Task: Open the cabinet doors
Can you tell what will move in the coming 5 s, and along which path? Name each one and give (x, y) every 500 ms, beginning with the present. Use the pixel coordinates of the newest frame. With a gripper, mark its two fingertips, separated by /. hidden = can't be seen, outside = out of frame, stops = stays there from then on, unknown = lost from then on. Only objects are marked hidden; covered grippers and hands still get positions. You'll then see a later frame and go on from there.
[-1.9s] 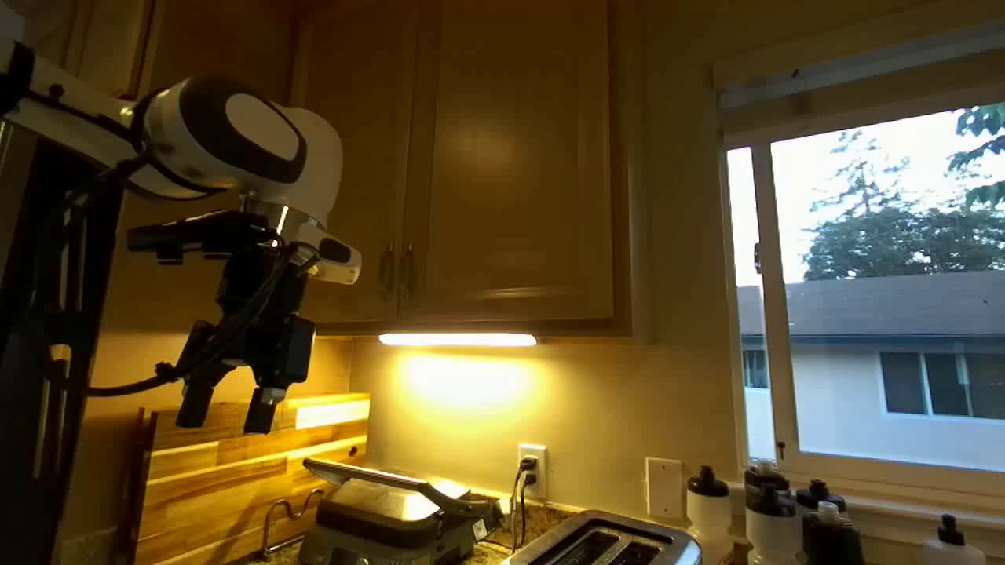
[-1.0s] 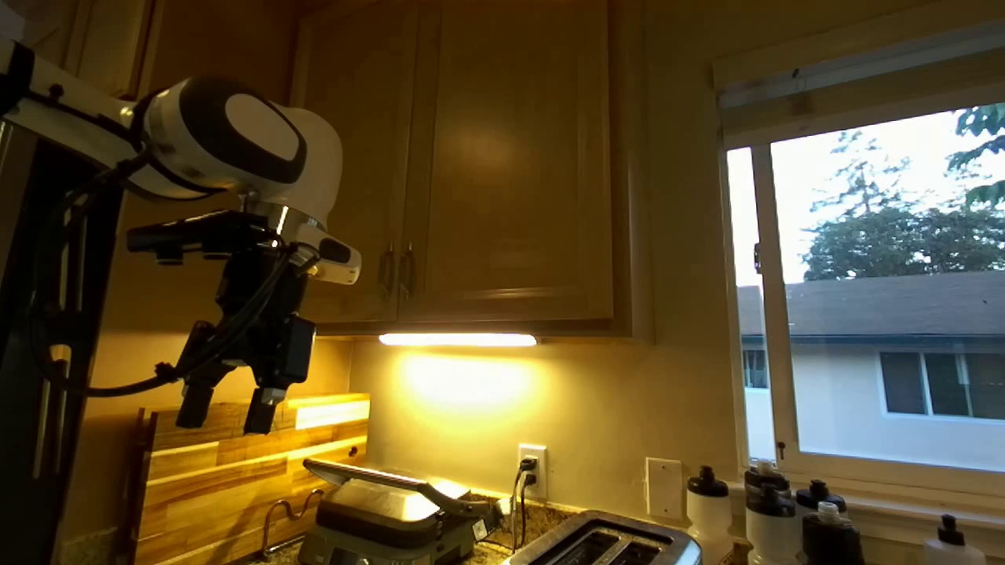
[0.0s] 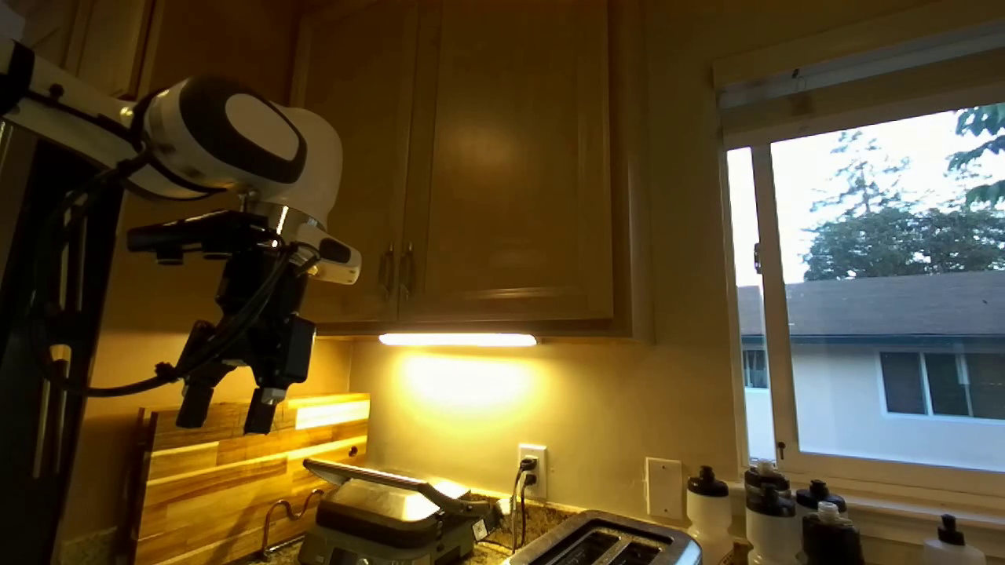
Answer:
black two-finger robot gripper: (188, 425)/(256, 432) (188, 425)/(256, 432) (188, 425)/(256, 432) (188, 425)/(256, 432) (188, 425)/(256, 432) (191, 425)/(259, 432) (254, 368)/(316, 368) (302, 322)/(358, 317) (317, 305)/(369, 301) (333, 288)/(380, 285) (349, 277)/(391, 274)

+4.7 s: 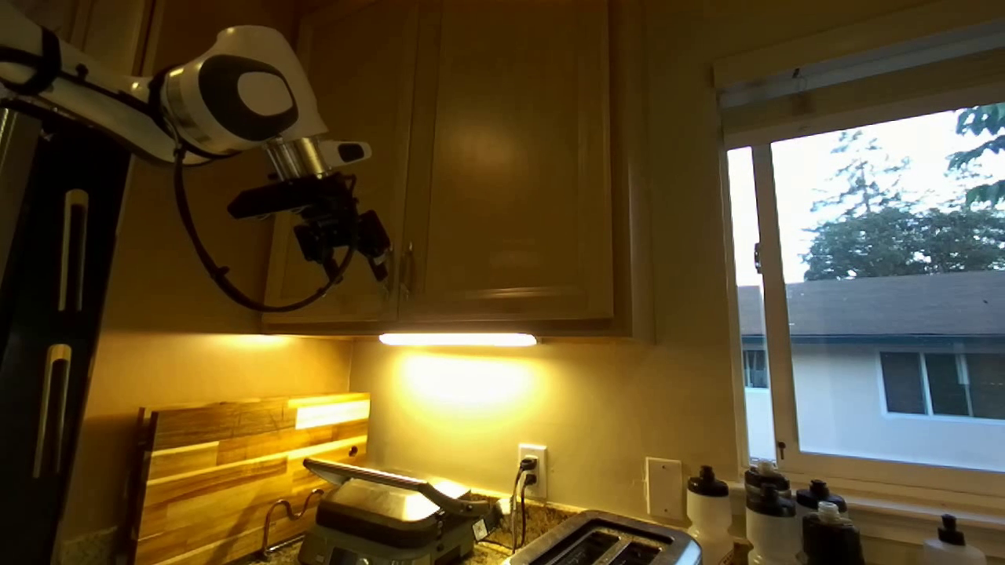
wooden cabinet door with metal handle: (510, 154) (510, 154) (510, 154) (510, 154) (510, 154) (508, 154) (503, 154) (496, 153) (487, 152) (478, 151) (476, 151)
black two-finger robot gripper: (338, 282)/(383, 279) (355, 274)/(395, 271) (371, 266)/(407, 263) (383, 269)/(411, 267) (394, 274)/(413, 274) (396, 273)/(406, 272) (389, 271)/(398, 270) (363, 272)/(382, 266) (325, 274)/(361, 263) (287, 277)/(340, 260) (202, 285)/(278, 267)

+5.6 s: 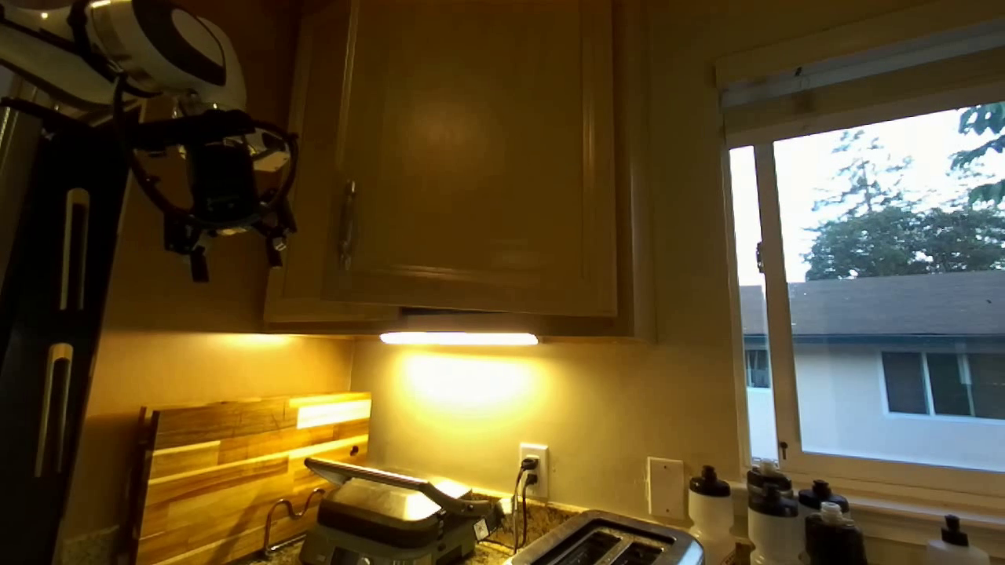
wooden cabinet door with metal handle: (476, 151) (476, 151) (476, 150) (481, 148) (499, 144) (541, 139) (599, 137) (597, 136) (629, 135) (632, 135) (640, 135)
black two-finger robot gripper: (201, 281)/(276, 265) (262, 269)/(315, 252) (315, 256)/(352, 237) (328, 244)/(376, 214) (355, 256)/(400, 212) (355, 272)/(403, 229) (348, 276)/(396, 259) (343, 268)/(386, 264) (344, 274)/(383, 271) (360, 271)/(393, 268) (377, 272)/(397, 271)

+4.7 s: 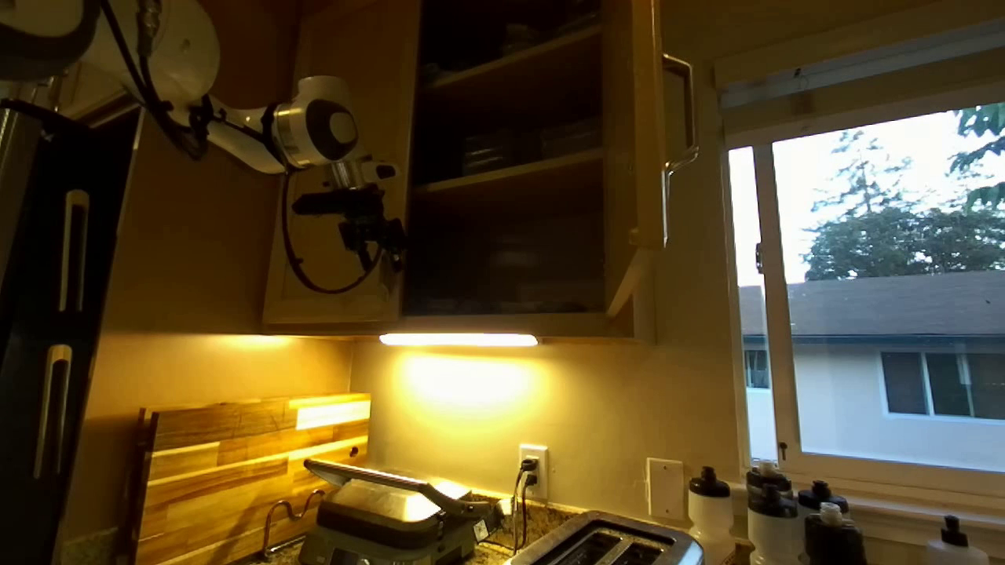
wooden cabinet door with metal handle: (344, 163) (344, 163) (335, 162) (326, 160) (321, 159) (327, 160) (333, 161) (338, 161) stops
black two-finger robot gripper: (371, 272)/(399, 270) (382, 272)/(394, 271) (359, 267)/(370, 266) (333, 261)/(344, 260) (314, 259)/(334, 253) (313, 266)/(370, 245) (332, 269)/(396, 246) (362, 270)/(417, 253) (365, 269)/(418, 256) stops

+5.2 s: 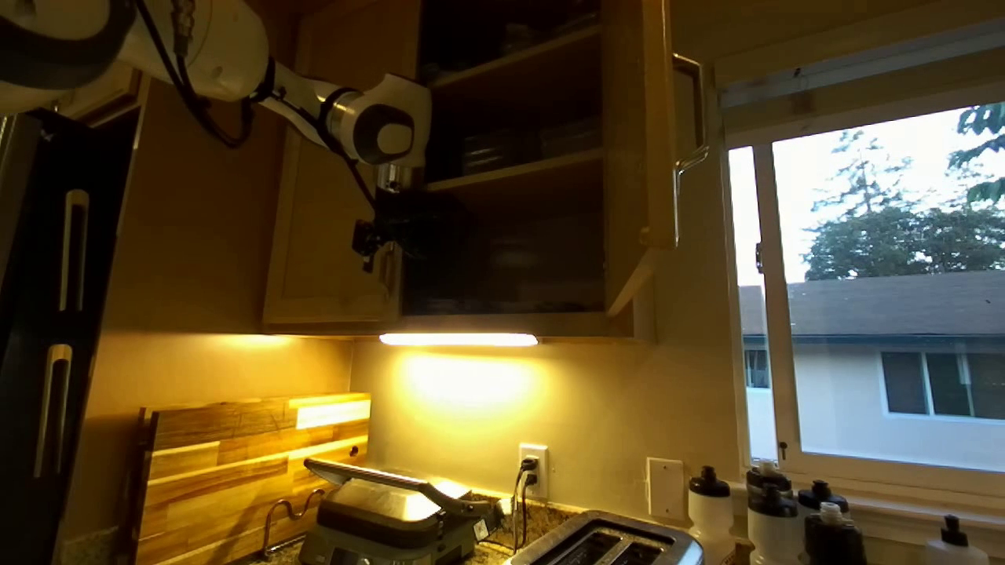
wooden cabinet door with metal handle: (344, 163) (344, 163) (341, 163) (343, 163) (344, 163) (344, 163) (344, 163) (344, 163) (341, 163) (331, 161) (314, 158)
black two-finger robot gripper: (367, 272)/(416, 262) (368, 274)/(417, 265) (360, 272)/(411, 261) (328, 261)/(381, 256) (333, 265)/(386, 259) (353, 272)/(405, 264) (362, 271)/(411, 262) (371, 277)/(416, 267) (358, 269)/(406, 260) (333, 260)/(384, 251) (290, 251)/(345, 246)

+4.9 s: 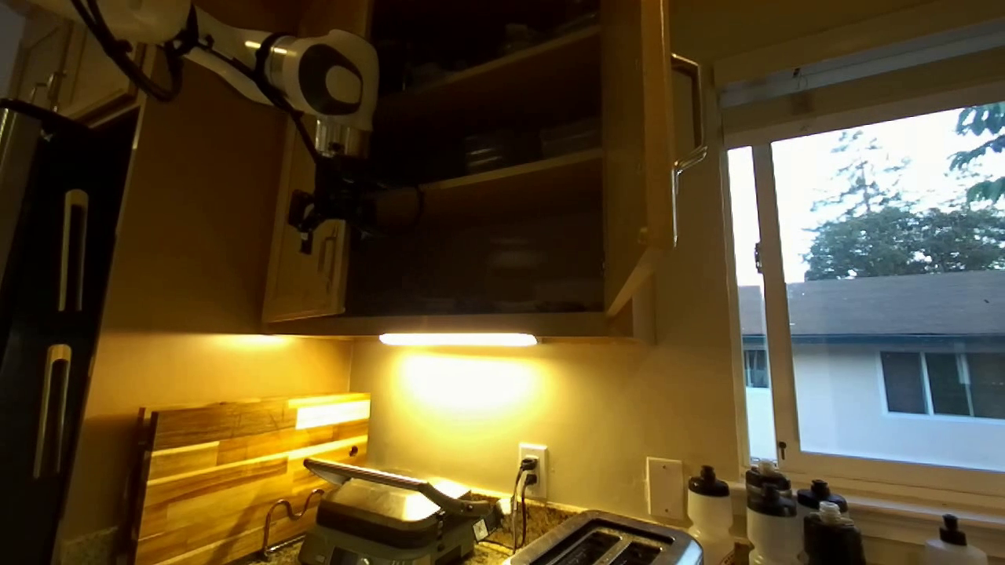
wooden cabinet door with metal handle: (320, 159) (295, 156) (307, 157) (316, 158) (320, 159) (310, 157) (269, 154) (216, 150) (176, 149) (159, 149) (156, 149)
black two-finger robot gripper: (305, 253)/(358, 245) (252, 248)/(308, 248) (267, 264)/(324, 262) (294, 267)/(345, 256) (310, 269)/(356, 255) (302, 262)/(344, 249) (231, 245)/(270, 237) (173, 246)/(215, 241) (213, 287)/(258, 283) (263, 330)/(317, 324) (271, 341)/(329, 337)

